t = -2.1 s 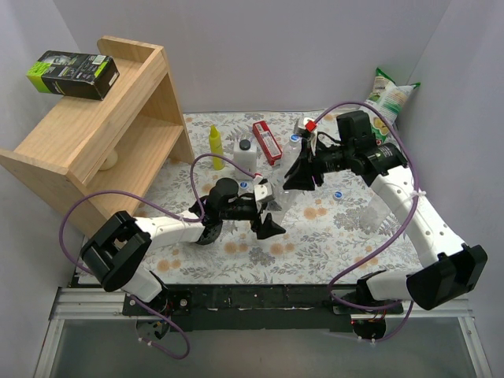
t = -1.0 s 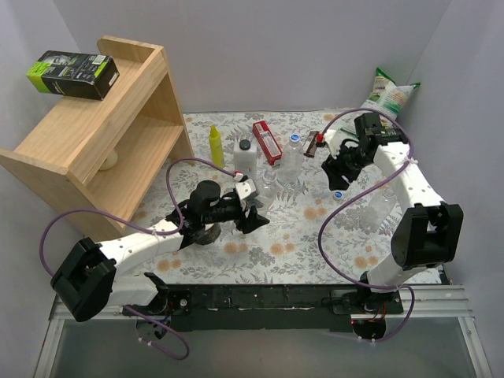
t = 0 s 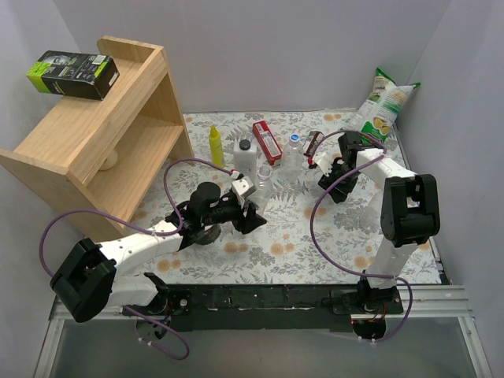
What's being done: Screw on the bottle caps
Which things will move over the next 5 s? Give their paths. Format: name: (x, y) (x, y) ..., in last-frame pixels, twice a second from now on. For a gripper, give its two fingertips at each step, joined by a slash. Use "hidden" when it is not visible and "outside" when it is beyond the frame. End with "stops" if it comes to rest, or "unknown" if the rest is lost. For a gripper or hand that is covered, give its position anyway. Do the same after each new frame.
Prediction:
clear plastic bottle: (261, 190) (261, 191) (259, 205) (258, 216) (259, 221) (258, 222) stops
robot's left gripper: (259, 209)/(267, 220) (259, 208)/(266, 219) (258, 213)/(264, 224) (258, 227)/(262, 241) (258, 229)/(260, 244) (256, 230)/(259, 245) (255, 230)/(258, 244) (254, 231)/(257, 245) (252, 232)/(256, 246) (250, 234)/(253, 248) (254, 228)/(258, 241)
robot's right gripper: (336, 202)/(342, 191) (336, 202)/(341, 193) (338, 202)/(341, 196) (297, 203)/(297, 193) (272, 210)/(269, 200) (274, 219)/(271, 209) (273, 214)/(270, 205) (273, 219)/(269, 210) (270, 220)/(267, 211) (267, 220)/(265, 211) (263, 224)/(261, 198)

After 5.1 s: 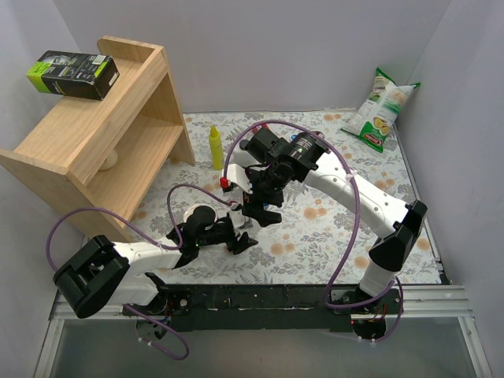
clear plastic bottle: (254, 221) (255, 213) (256, 207) (256, 206) stops
blue bottle cap: (265, 206) (263, 195) (264, 187) (262, 185) (262, 184) (261, 182) stops
robot's left gripper: (254, 228)/(258, 241) (254, 225)/(260, 238) (257, 222)/(263, 234) stops
robot's right gripper: (262, 225)/(259, 199) (265, 201)/(264, 171) (256, 208)/(253, 182) (257, 208)/(254, 182) (258, 207)/(256, 181) (258, 206)/(257, 180) (264, 209)/(264, 184) (265, 199)/(263, 173) (260, 206)/(256, 178) stops

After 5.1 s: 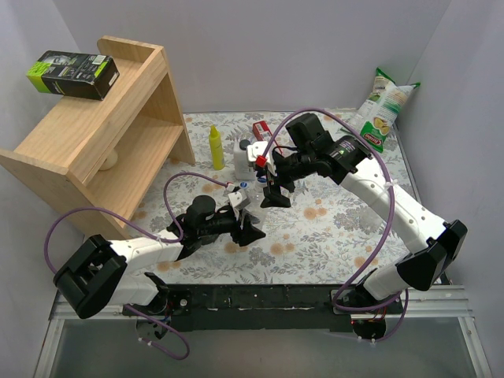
robot's right gripper: (260, 205)/(257, 177) (262, 204)/(259, 176) (264, 204)/(262, 179) (264, 197)/(263, 168) (260, 207)/(256, 180) (263, 209)/(260, 181) (277, 203)/(275, 182) (262, 202)/(257, 176) (266, 209)/(262, 183) (281, 218)/(278, 193) (261, 198)/(258, 170)

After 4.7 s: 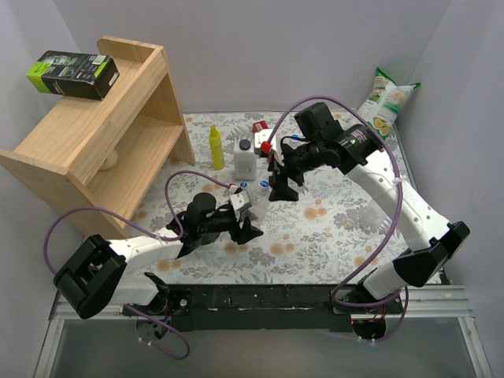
clear plastic bottle: (257, 202) (257, 204) (257, 203) (257, 203) (258, 207) (260, 209) (261, 212) (261, 217) (261, 218) (261, 210) (261, 203)
blue bottle cap: (264, 184) (265, 186) (265, 184) (264, 186) (268, 191) hidden hidden (280, 209) hidden hidden (280, 189)
robot's left gripper: (258, 219)/(264, 232) (258, 220)/(263, 233) (259, 219)/(264, 231) (257, 219)/(262, 231) (259, 220)/(262, 234) (262, 222)/(266, 234) (257, 223)/(261, 237) (256, 223)/(258, 238) (256, 223)/(258, 238) (255, 221)/(258, 236) (247, 206)/(254, 219)
robot's right gripper: (269, 199)/(268, 171) (262, 207)/(259, 180) (267, 209)/(263, 183) (282, 214)/(279, 190) (266, 214)/(260, 185) (268, 214)/(262, 185) (277, 213)/(274, 185) (280, 225)/(269, 204) (280, 222)/(272, 207) (278, 213)/(275, 204) (273, 190)/(277, 186)

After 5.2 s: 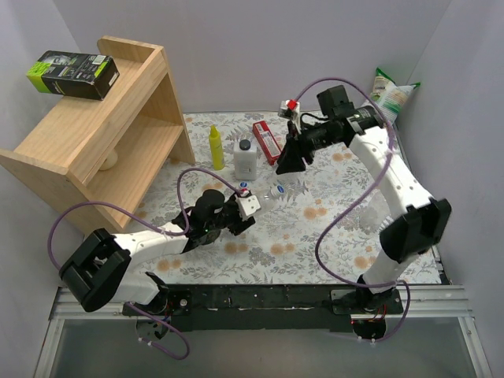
clear plastic bottle: (261, 202) (264, 217) (265, 220) (263, 219) (261, 201) (264, 200) (266, 197) (274, 185) (300, 175) (323, 160) (324, 161)
blue bottle cap: (280, 189) (284, 208) hidden hidden (280, 186) (280, 180) (279, 174) (278, 163) hidden hidden hidden
robot's left gripper: (249, 207)/(255, 220) (256, 223)/(258, 237) (257, 225)/(259, 239) (254, 224)/(257, 238) (252, 207)/(258, 220) (262, 212)/(268, 225) (264, 210)/(269, 223) (259, 193)/(276, 211) (250, 196)/(265, 217) (251, 181)/(267, 198) (249, 184)/(264, 202)
robot's right gripper: (276, 173)/(277, 164) (294, 214)/(289, 198) (287, 221)/(280, 206) (282, 210)/(280, 207) (273, 181)/(275, 168) (276, 189)/(276, 176) (274, 182)/(275, 175) (277, 168)/(280, 163) (304, 157)/(307, 149) (325, 139)/(330, 133) (326, 142)/(330, 136)

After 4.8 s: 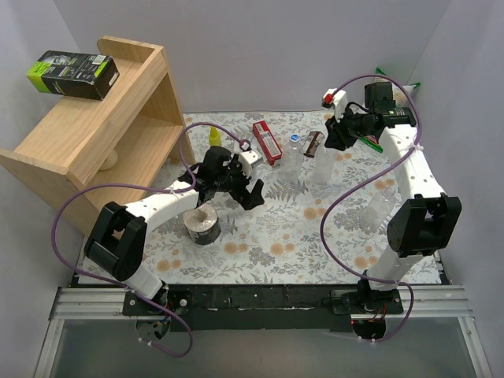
clear plastic bottle: (377, 209) (377, 209) (377, 209) (377, 209) (377, 209) (377, 209) (377, 209) (376, 209) (373, 211) (316, 207) (294, 198)
robot's left gripper: (250, 184)/(265, 202) (249, 184)/(263, 202) (249, 187)/(264, 205) (249, 187)/(264, 204) (248, 172)/(267, 187) (246, 173)/(266, 186) (252, 179)/(269, 193) (256, 183)/(271, 196) (257, 183)/(272, 197) (280, 195)/(286, 220) (289, 201)/(292, 226)
robot's right gripper: (326, 144)/(331, 138) (326, 143)/(331, 137) (327, 145)/(333, 138) (325, 148)/(336, 135) (338, 138)/(358, 119) (371, 182)/(392, 166) (381, 197)/(398, 183) (383, 198)/(395, 188) (376, 198)/(383, 193) (326, 192)/(329, 185) (301, 184)/(302, 176)

